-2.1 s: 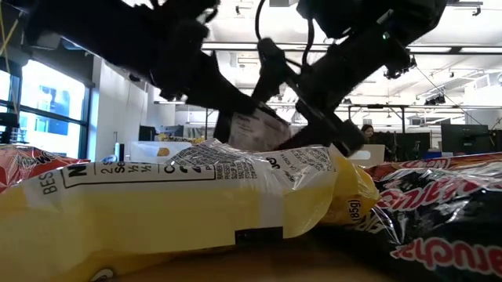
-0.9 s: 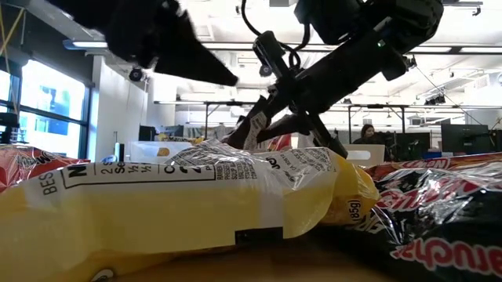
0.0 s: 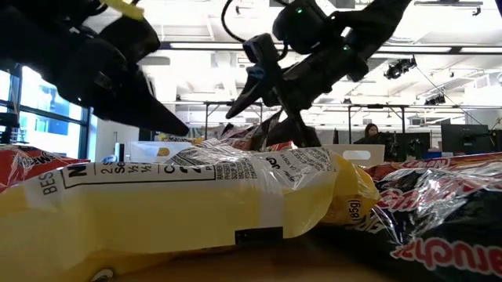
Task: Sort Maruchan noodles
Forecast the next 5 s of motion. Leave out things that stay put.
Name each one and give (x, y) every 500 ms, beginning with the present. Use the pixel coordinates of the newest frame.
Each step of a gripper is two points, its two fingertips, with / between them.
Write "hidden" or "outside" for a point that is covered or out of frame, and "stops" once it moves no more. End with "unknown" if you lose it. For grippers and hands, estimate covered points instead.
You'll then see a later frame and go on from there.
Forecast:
black noodle packet: (249, 141) (230, 136) (206, 141) (176, 156) hidden hidden hidden (171, 159) (209, 141) (273, 111) (317, 105)
robot's left gripper: (189, 132)/(189, 132) (188, 135)/(188, 135) (183, 143)/(183, 142) (144, 164)/(143, 164) (119, 156)/(119, 156) (116, 194)/(116, 194) (125, 192)/(124, 192) (130, 186)/(130, 186) (138, 177)/(138, 177) (159, 162)/(159, 162) (195, 120)/(194, 119)
robot's right gripper: (227, 119)/(245, 149) (206, 135)/(224, 160) (205, 134)/(221, 156) (199, 129)/(224, 161) (208, 140)/(235, 170) (190, 160)/(219, 193) (174, 140)/(199, 173) (181, 148)/(193, 165) (194, 129)/(194, 129) (276, 79)/(276, 79) (328, 103)/(328, 103)

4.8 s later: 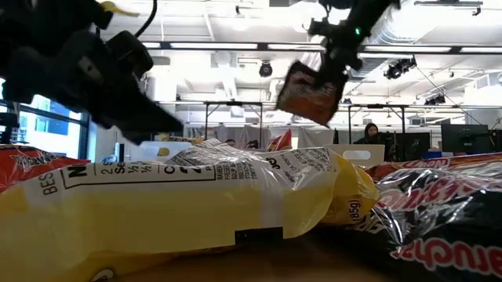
black noodle packet: (311, 93) (326, 124) (338, 148) (331, 148) (325, 148) (320, 148) (322, 148) stops
white bin with handle slot: (355, 162) (356, 159) (356, 156) (350, 158) (344, 160) stops
robot's left gripper: (182, 126)/(182, 126) (204, 124)/(204, 124) (206, 127)/(206, 127) stops
robot's right gripper: (316, 89)/(316, 89) (339, 119)/(339, 119) (338, 138)/(338, 138) (326, 125)/(326, 125) (321, 131)/(321, 131) (319, 139)/(319, 139) (323, 142)/(323, 142) (329, 144)/(329, 144) (329, 144)/(329, 144) (327, 144)/(325, 141) (325, 140)/(323, 138)

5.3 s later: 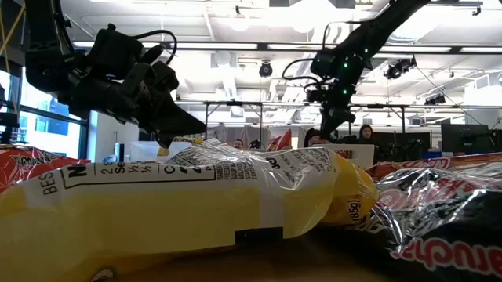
red noodle packet: (30, 171) (30, 171) (30, 171) (30, 171) (30, 171) (30, 171) (30, 171) (30, 171) (26, 172) (18, 174) (25, 157)
robot's left gripper: (206, 129)/(205, 129) (206, 129)/(205, 129) (206, 129)/(205, 129) (206, 129)/(206, 129) (207, 117)/(207, 117) (201, 126)/(201, 126) (152, 144)/(148, 138) (93, 157)/(76, 130) (69, 191)/(46, 155) (34, 187)/(20, 171) (44, 147)/(43, 146)
robot's right gripper: (321, 139)/(321, 138) (318, 145)/(318, 144) (316, 142)/(315, 138) (315, 115)/(315, 113) (300, 115)/(300, 115) (300, 90)/(300, 90) (297, 90)/(297, 90) (296, 88)/(296, 88) (297, 91)/(297, 91) (297, 92)/(297, 92) (295, 87)/(295, 88)

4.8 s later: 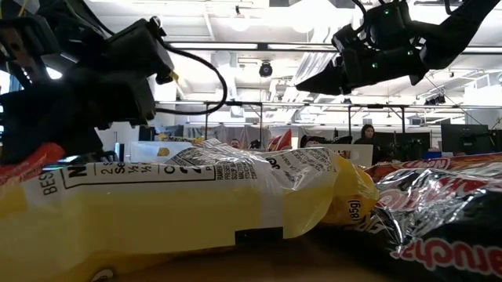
red noodle packet: (13, 173) (97, 140) (207, 127) (223, 125) (224, 125) (224, 125) (231, 122) (232, 121) (237, 105) (259, 105) (270, 122)
robot's left gripper: (13, 168)/(12, 166) (128, 126)/(127, 124) (217, 98)/(217, 98) (223, 102)/(222, 102) (223, 101)/(223, 101) (224, 100)/(224, 100) (228, 96)/(228, 95) (229, 95)/(229, 94) (220, 80)/(220, 78) (193, 74)/(194, 72) (192, 80)/(192, 78)
robot's right gripper: (296, 88)/(296, 88) (294, 81)/(294, 85) (273, 83)/(276, 100) (238, 92)/(245, 109) (235, 91)/(243, 108) (239, 91)/(246, 109) (226, 102)/(237, 125) (226, 111)/(232, 122) (230, 97)/(233, 102) (256, 96)/(260, 99) (265, 115)/(270, 118)

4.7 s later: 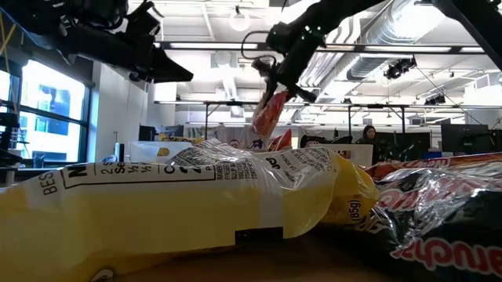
red noodle packet: (270, 115) (271, 126) (272, 138) (272, 147) stops
robot's left gripper: (192, 78)/(193, 76) (192, 79)/(193, 77) (192, 80)/(193, 78) (192, 81)/(192, 79) (191, 82)/(192, 79) (191, 82)/(192, 80) (189, 89)/(189, 87) (203, 114)/(202, 109) (220, 118)/(219, 111) (227, 108)/(226, 101) (246, 111)/(248, 102)
robot's right gripper: (264, 110)/(269, 113) (267, 118)/(272, 120) (268, 134)/(273, 136) (266, 147)/(272, 149) (260, 141)/(275, 145) (265, 93)/(270, 94) (246, 107)/(246, 107) (297, 103)/(297, 103) (370, 155)/(370, 155) (344, 172)/(344, 172) (327, 154)/(327, 154)

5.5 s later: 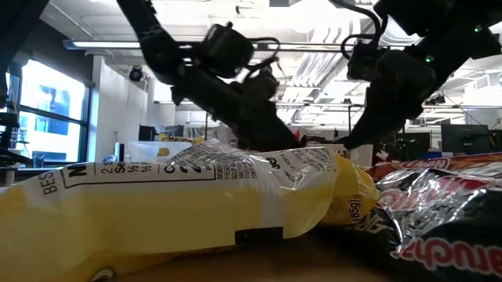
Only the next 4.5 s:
yellow noodle packet: hidden hidden (336, 171) (325, 157) (319, 149) (313, 144) (313, 134) (320, 119) (303, 101) (259, 114)
robot's left gripper: (294, 154)/(300, 148) (316, 172)/(323, 165) (322, 169)/(322, 169) (319, 134)/(319, 134) (318, 120)/(318, 120) (317, 109)/(317, 109) (317, 98)/(317, 98) (313, 88)/(313, 88) (264, 69)/(264, 67) (210, 60)/(207, 53)
robot's right gripper: (346, 147)/(346, 147) (343, 144)/(343, 144) (342, 140)/(342, 140) (363, 149)/(363, 149) (360, 147)/(366, 162) (333, 152)/(339, 167) (308, 142)/(315, 157) (317, 134)/(321, 141) (306, 99)/(307, 107) (272, 124)/(274, 127)

